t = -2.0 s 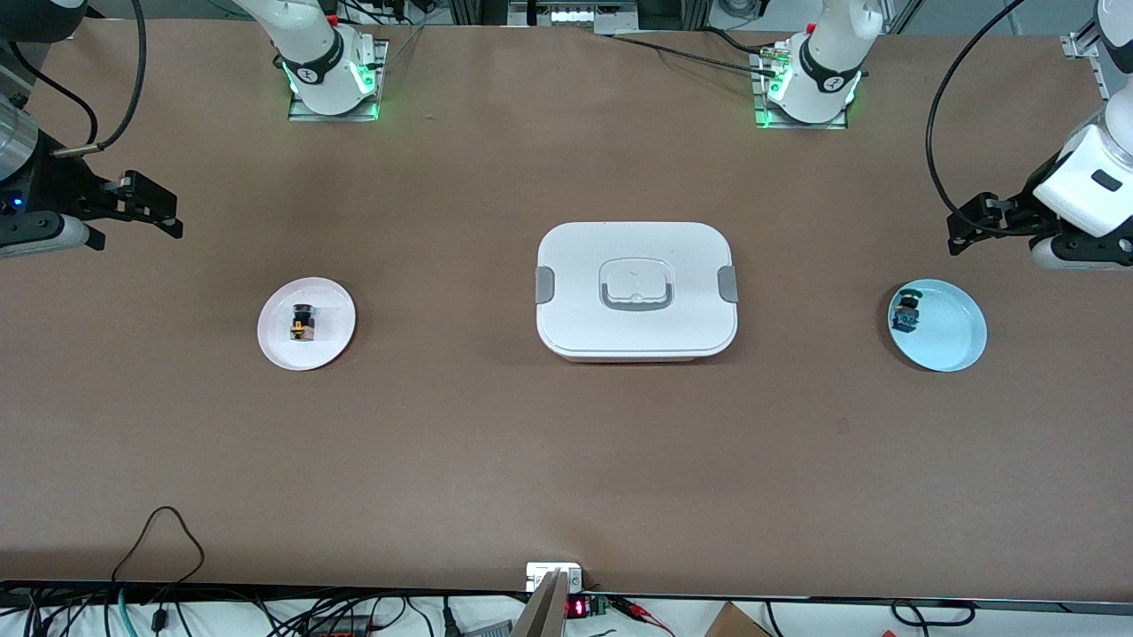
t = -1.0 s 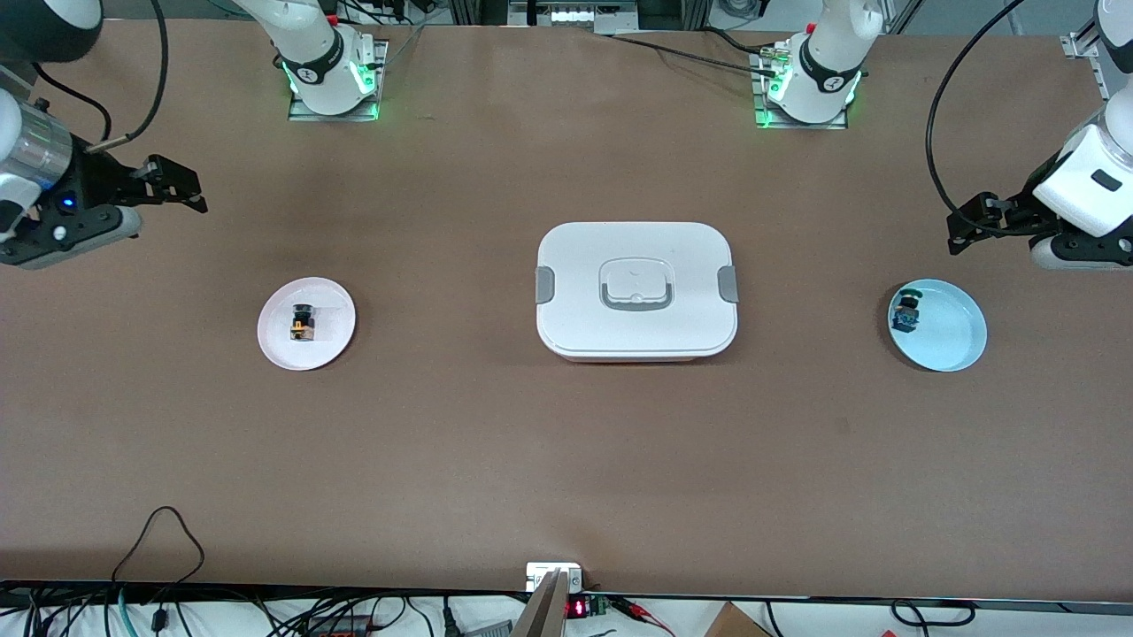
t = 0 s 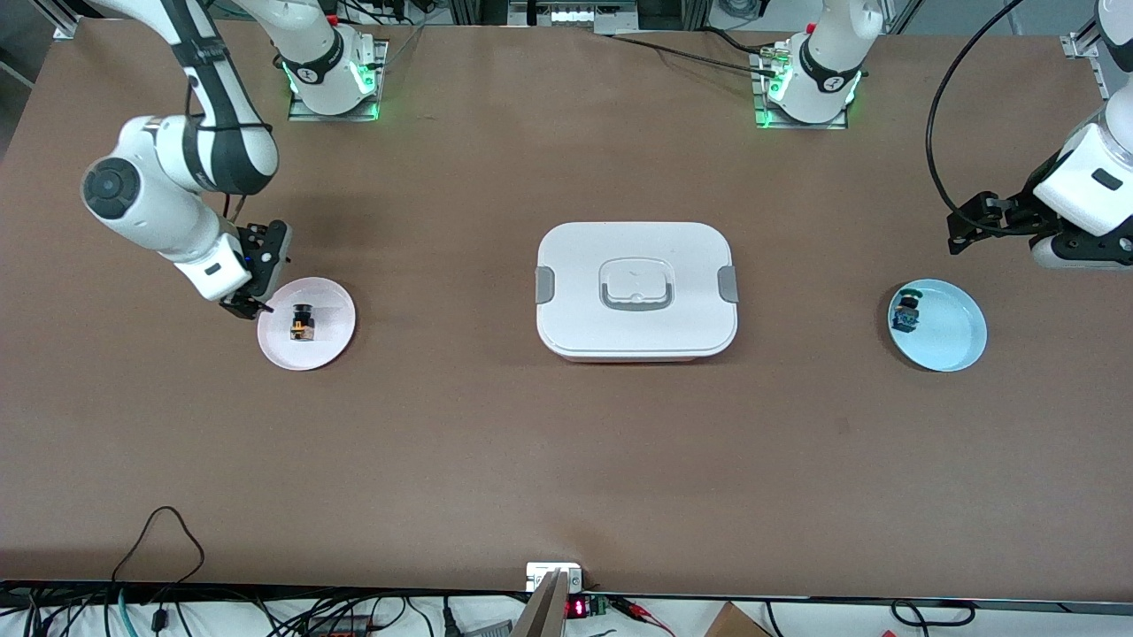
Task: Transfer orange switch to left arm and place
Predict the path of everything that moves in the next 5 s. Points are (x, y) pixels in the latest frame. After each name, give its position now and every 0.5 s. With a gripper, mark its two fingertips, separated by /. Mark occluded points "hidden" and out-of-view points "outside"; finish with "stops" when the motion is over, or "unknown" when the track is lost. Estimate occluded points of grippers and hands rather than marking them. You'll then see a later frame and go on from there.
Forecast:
orange and black switch: (303, 322) (303, 322) (303, 322) (303, 322) (303, 322) (303, 322) (303, 322) (304, 323) (310, 324) (342, 320) (418, 305)
robot's right gripper: (268, 310)/(283, 265) (284, 325)/(292, 281) (290, 337)/(297, 294) (295, 342)/(301, 300) (297, 344)/(303, 302) (301, 344)/(307, 303) (303, 343)/(309, 304) (305, 340)/(310, 308) (317, 343)/(320, 310) (344, 339)/(346, 302) (419, 328)/(424, 287)

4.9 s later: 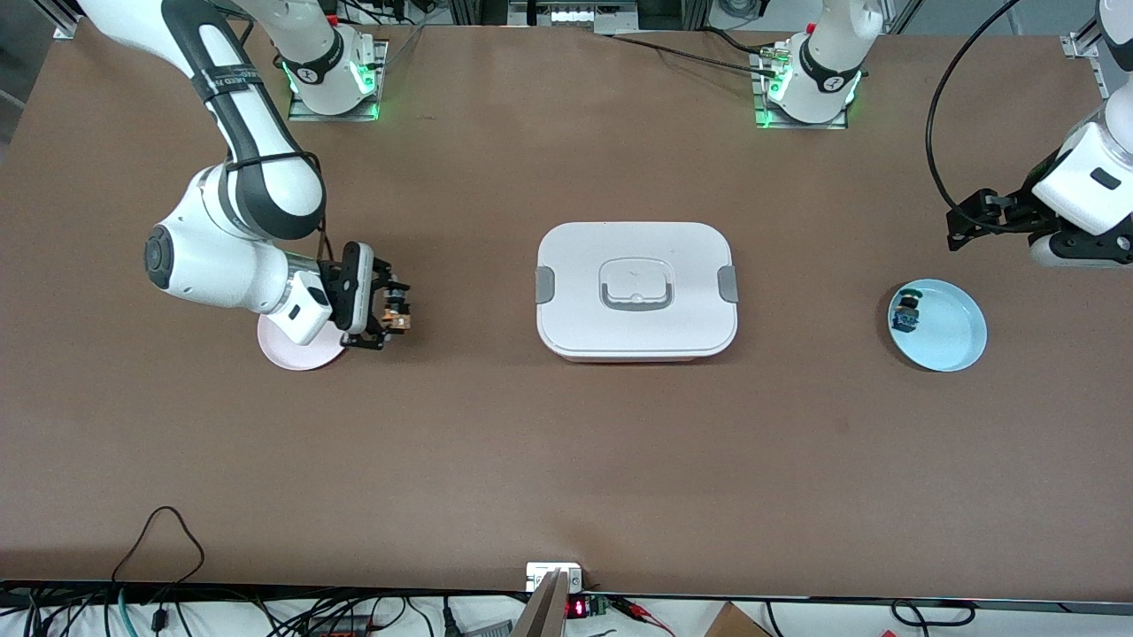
orange and black switch: (397, 311) (470, 291) (530, 263) (583, 242) (612, 241) (640, 241) stops
robot's left gripper: (953, 245)/(1027, 246) (953, 244)/(1027, 245) (949, 233)/(1023, 235) (924, 225)/(991, 231) (889, 206)/(947, 215) (848, 210)/(895, 221) (796, 200)/(817, 222) (749, 217)/(741, 241) (671, 213)/(664, 241) (642, 230)/(638, 242) (642, 231)/(638, 242)
robot's right gripper: (399, 332)/(403, 292) (473, 313)/(477, 269) (547, 289)/(551, 240) (597, 258)/(600, 206) (627, 255)/(631, 204) (650, 264)/(653, 213) stops

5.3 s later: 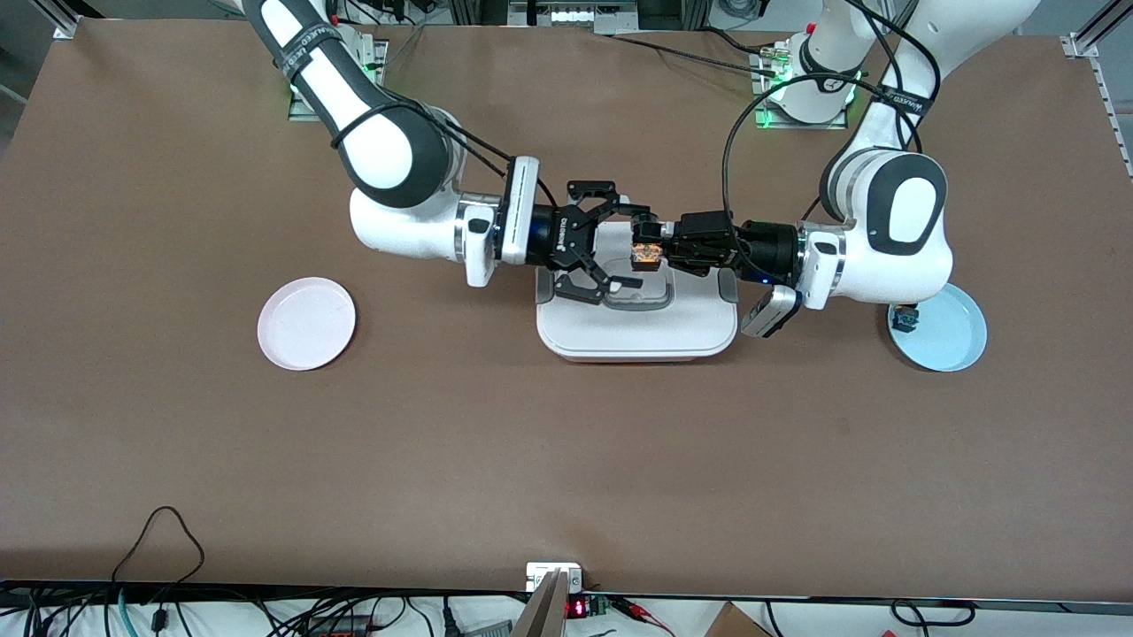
orange and black switch: (646, 246) (667, 253) (728, 272) hidden hidden hidden (964, 327) (957, 329) (952, 326) stops
robot's left gripper: (642, 232)/(639, 243) (662, 242)/(660, 255) (719, 258)/(724, 273) (803, 275)/(813, 291) (899, 287)/(907, 306) (980, 298)/(984, 319) (968, 323)/(970, 341) (961, 322)/(964, 338) (954, 314)/(956, 337) (969, 296)/(969, 343) (991, 268)/(1005, 316)
robot's right gripper: (644, 279)/(650, 215) (602, 304)/(609, 235) (497, 299)/(489, 228) (375, 271)/(362, 201) (261, 249)/(264, 178) (191, 230)/(221, 166) (180, 229)/(225, 175) (139, 227)/(203, 188) (126, 234)/(194, 201) (120, 238)/(190, 207) (116, 235)/(188, 207)

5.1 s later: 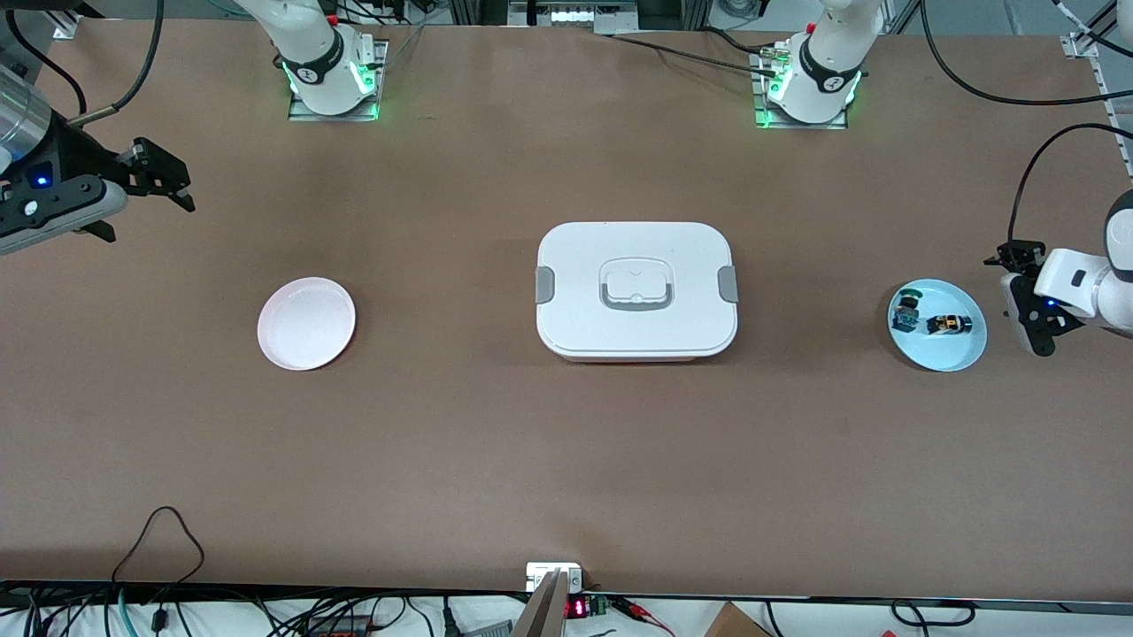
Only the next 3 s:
robot's left gripper: (990, 263)/(1007, 311) (954, 242)/(1001, 278) (968, 243)/(1036, 257) (944, 239)/(1015, 242) stops
robot's right gripper: (116, 235)/(188, 207) (124, 241)/(193, 219) (127, 231)/(198, 218) (121, 233)/(193, 221) (114, 242)/(187, 231) stops

